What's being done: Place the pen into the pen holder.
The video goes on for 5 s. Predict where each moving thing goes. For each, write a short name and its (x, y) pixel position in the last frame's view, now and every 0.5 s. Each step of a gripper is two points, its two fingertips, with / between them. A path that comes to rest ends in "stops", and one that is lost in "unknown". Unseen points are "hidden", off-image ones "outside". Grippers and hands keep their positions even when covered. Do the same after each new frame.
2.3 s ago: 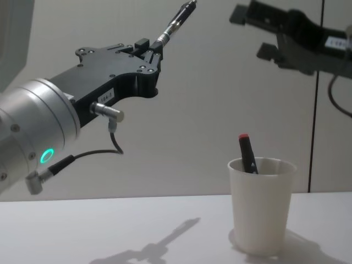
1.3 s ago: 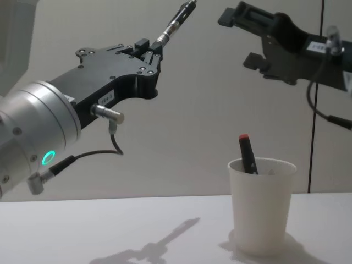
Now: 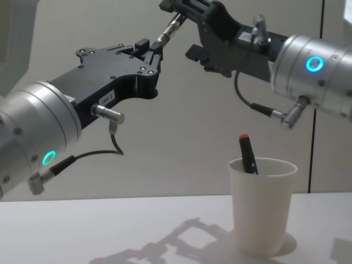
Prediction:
black and silver ballpoint pen: (171, 30) (171, 30) (171, 30) (170, 30) (170, 31) (170, 31) (171, 30) (172, 29) (185, 26) (201, 22) (244, 10)
left gripper: (144, 43)/(157, 46) (144, 43)/(157, 46) (144, 43)/(157, 46) (144, 43)/(157, 46) (144, 44)/(157, 47) (144, 44)/(157, 47) (142, 43)/(161, 48) (139, 41)/(164, 49) (132, 40)/(171, 51) (125, 39)/(180, 53) (122, 38)/(183, 54)
right gripper: (165, 5)/(192, 53) (151, 5)/(179, 54) (145, 5)/(172, 53) (146, 8)/(169, 50) (150, 15)/(165, 42) (155, 21)/(162, 34) (155, 22)/(162, 34) (156, 22)/(162, 34) (172, 15)/(179, 27) (193, 5)/(200, 17) (239, 0)/(245, 4)

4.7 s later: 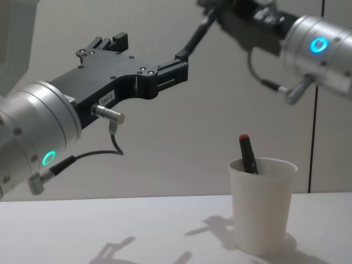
black and silver ballpoint pen: (208, 21) (266, 6) (297, 5) (294, 27) (284, 55) (270, 82) (257, 152) (253, 195) stops
right gripper: (202, 2)/(208, 14) (262, 0)/(268, 1) (291, 0)/(298, 0) (282, 19)/(293, 17) (267, 46)/(280, 43) (253, 78)/(266, 74) (240, 93)/(257, 87) (227, 103)/(258, 88) (254, 85)/(297, 67) (297, 57)/(346, 41) outside

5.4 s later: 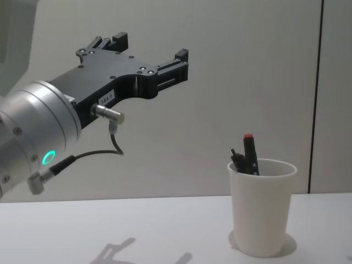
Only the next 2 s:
left gripper: (122, 38)/(183, 54) (123, 65)/(181, 81) (125, 91)/(179, 107) (124, 102)/(177, 118) (123, 112)/(175, 129)
right gripper: outside outside (329, 94)/(351, 82) (319, 117)/(351, 107) (308, 140)/(351, 132)

